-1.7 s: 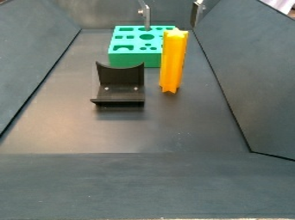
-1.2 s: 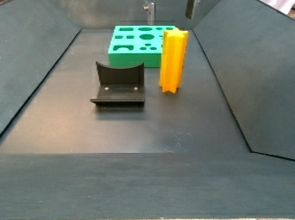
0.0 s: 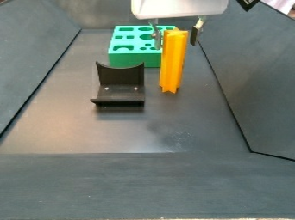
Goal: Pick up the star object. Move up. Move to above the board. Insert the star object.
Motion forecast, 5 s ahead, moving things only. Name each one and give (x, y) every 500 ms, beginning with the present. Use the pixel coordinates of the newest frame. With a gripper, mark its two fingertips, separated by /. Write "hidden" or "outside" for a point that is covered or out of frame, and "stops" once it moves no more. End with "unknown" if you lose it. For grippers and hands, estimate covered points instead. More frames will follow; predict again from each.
yellow star-shaped peg: (173, 61) (174, 61) (175, 61) (175, 61) (174, 59) (174, 57) (175, 39) (160, 11) (163, 1) hidden hidden
gripper: (159, 49)/(190, 45) (159, 51)/(191, 48) (160, 52)/(192, 48) (169, 51)/(183, 49) (166, 48)/(180, 47) (167, 48)/(181, 47) (168, 27)/(183, 26) outside outside outside outside

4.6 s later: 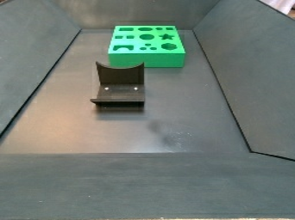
yellow star-shaped peg: hidden hidden hidden hidden (165, 0) (165, 3) (160, 6) (166, 12) (167, 15) stops
gripper: outside outside outside outside outside outside outside outside (164, 0)/(174, 2) stops

